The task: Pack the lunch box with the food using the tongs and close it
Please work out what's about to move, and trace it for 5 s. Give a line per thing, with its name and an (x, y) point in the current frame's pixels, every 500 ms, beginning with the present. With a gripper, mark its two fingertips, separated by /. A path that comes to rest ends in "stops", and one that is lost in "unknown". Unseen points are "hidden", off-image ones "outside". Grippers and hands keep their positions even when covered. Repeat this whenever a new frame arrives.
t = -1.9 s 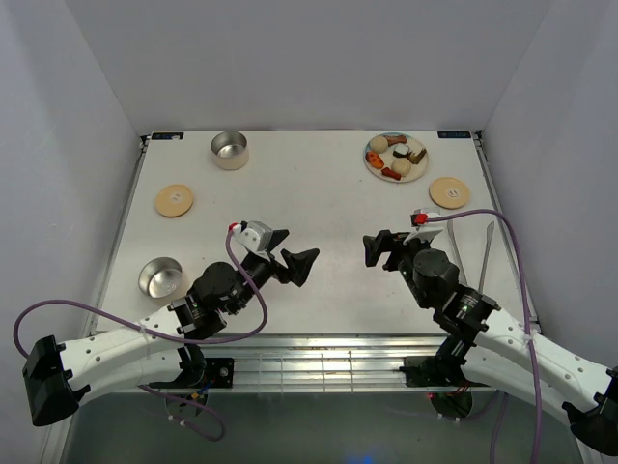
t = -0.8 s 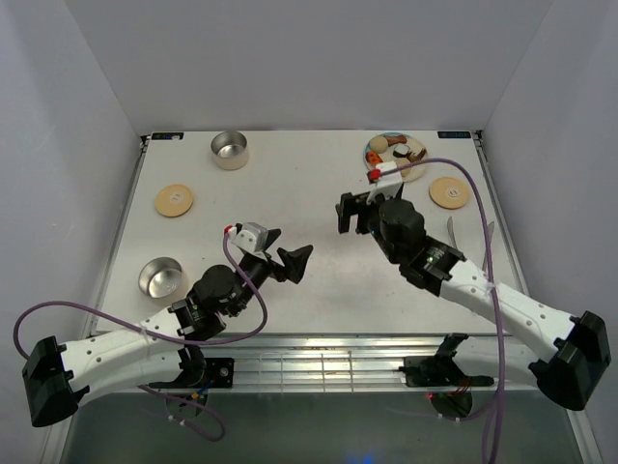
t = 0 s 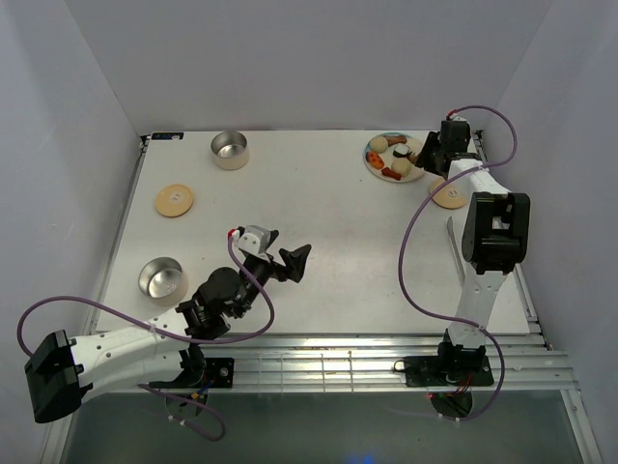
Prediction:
round plate of food: (396, 158) (396, 158) (396, 158) (396, 158) (396, 158) (396, 158) (395, 158) (382, 170) (361, 191) (350, 200) (345, 204)
round beige bun: (379, 144) (379, 144) (379, 144) hidden hidden hidden hidden hidden hidden hidden (324, 191)
robot's right gripper: (418, 163)/(431, 168) (383, 157)/(393, 156) (372, 168)/(381, 165) (368, 172)/(376, 168) (370, 172)/(378, 168) (371, 176)/(379, 172) (370, 176)/(375, 174) (359, 188)/(363, 186) (337, 211)/(340, 209) (322, 226)/(326, 224) (318, 206)/(337, 195)

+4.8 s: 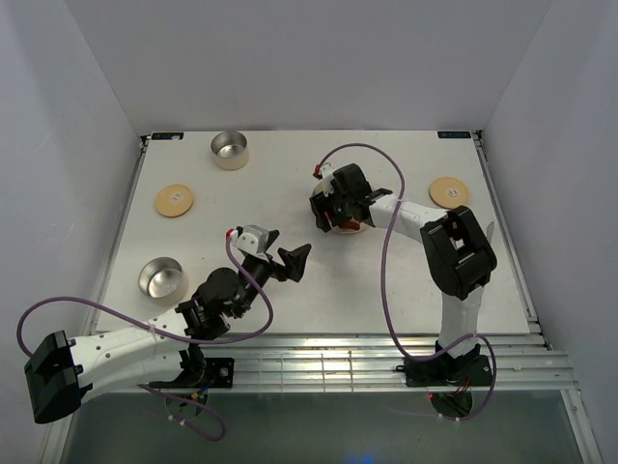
metal tongs: (472, 260) (472, 260) (472, 260) (472, 260) (472, 260) (472, 260) (472, 260) (456, 258) (441, 256) stops
robot's right gripper: (318, 224)/(334, 215) (368, 199)/(397, 195) (458, 226)/(489, 238) (458, 248)/(487, 262) (450, 263)/(478, 276) (450, 266)/(479, 279) (445, 263)/(473, 276) (449, 265)/(458, 269) (418, 260)/(423, 262) (416, 260)/(425, 262) (415, 266)/(423, 268)

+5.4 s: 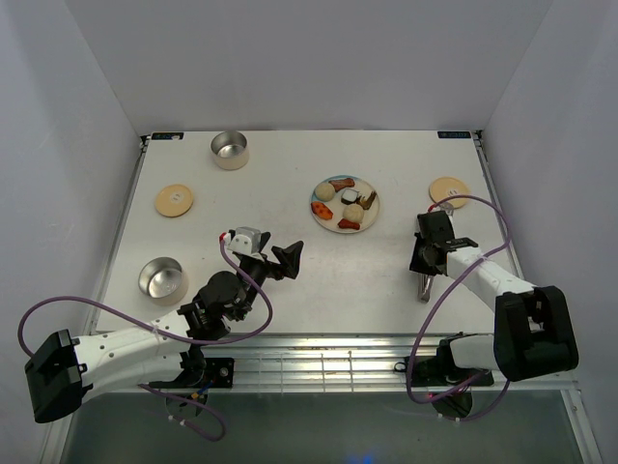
metal tongs: (432, 253) (430, 253) (422, 250) (423, 251) (415, 248) (356, 247) (287, 242) (269, 241) (264, 243) (251, 251) (251, 251)
robot's left gripper: (271, 232)/(301, 241) (271, 232)/(301, 241) (271, 232)/(301, 241) (271, 232)/(301, 240) (270, 232)/(301, 241) (257, 208)/(289, 210) (237, 238)/(269, 232) (236, 263)/(268, 256) (237, 264)/(268, 257) (235, 265)/(264, 254) (239, 272)/(266, 255)
robot's right gripper: (415, 267)/(419, 269) (413, 268)/(421, 270) (414, 247)/(440, 252) (408, 263)/(431, 265) (413, 264)/(421, 265) (363, 256)/(369, 255) (280, 256)/(285, 255) (266, 250)/(271, 251) (266, 249)/(278, 250) (282, 245)/(296, 243) (328, 241)/(347, 235)

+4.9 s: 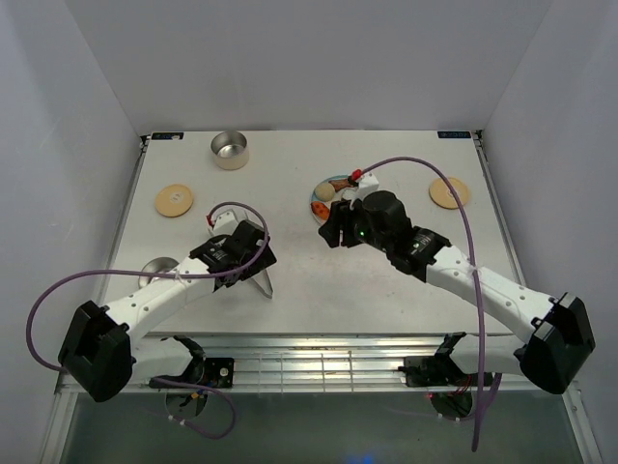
metal tongs: (251, 251) (251, 251) (252, 251) (252, 246) (251, 244) (245, 246) (236, 250) (231, 251) stops
robot's left gripper: (239, 273)/(267, 258) (240, 277)/(266, 259) (236, 278)/(261, 261) (238, 274)/(263, 258) (238, 266)/(263, 252) (231, 260)/(250, 250) (222, 264)/(244, 252) (216, 268)/(243, 255) (215, 270)/(243, 258) stops
robot's right gripper: (320, 229)/(338, 225) (340, 249)/(358, 242) (344, 251)/(362, 243) stops

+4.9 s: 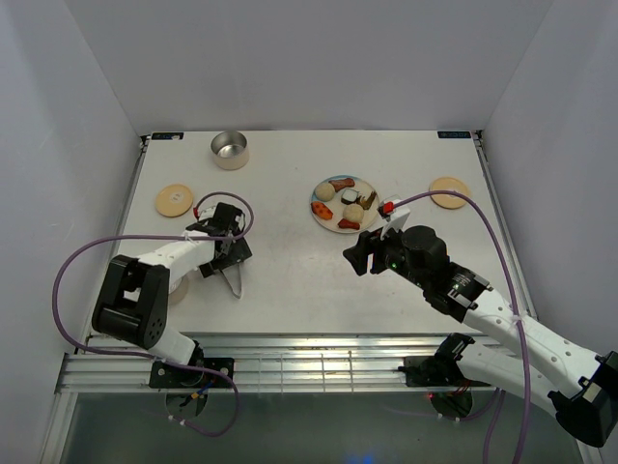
metal tongs: (231, 251) (229, 250) (228, 251) (245, 233) (258, 213) (263, 208) (287, 203) (308, 199) (322, 200) (327, 204) (327, 206)
robot's left gripper: (213, 271)/(240, 259) (212, 266)/(239, 255) (215, 264)/(237, 255) (240, 244)/(254, 241) (248, 229)/(266, 227) (252, 225)/(268, 225) (277, 217)/(292, 219) (293, 206)/(310, 209) (306, 205)/(325, 209) (310, 211)/(328, 216) (310, 212)/(329, 217)
robot's right gripper: (344, 251)/(363, 242) (345, 251)/(364, 241) (347, 249)/(366, 239) (346, 250)/(366, 240) (346, 251)/(366, 242) (345, 252)/(365, 243) (350, 249)/(370, 239) (362, 242)/(383, 233) (366, 241)/(388, 231) stops

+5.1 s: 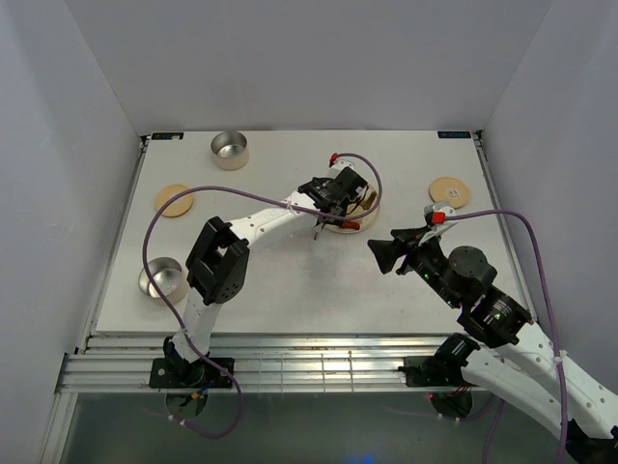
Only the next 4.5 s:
metal tongs: (327, 206) (327, 206) (325, 206) (321, 200) (301, 167) (229, 143) (233, 149) (235, 156) (234, 158) (247, 154)
round beige bun: hidden hidden hidden hidden hidden (220, 120) (225, 129) (229, 134) hidden hidden
robot's left gripper: (311, 210)/(330, 216) (310, 211)/(328, 216) (310, 211)/(326, 215) (308, 210)/(322, 213) (281, 173)/(297, 175) (221, 147)/(236, 146) (226, 155)/(239, 155) (225, 159)/(240, 161) (224, 163)/(241, 165) (236, 147)/(255, 148)

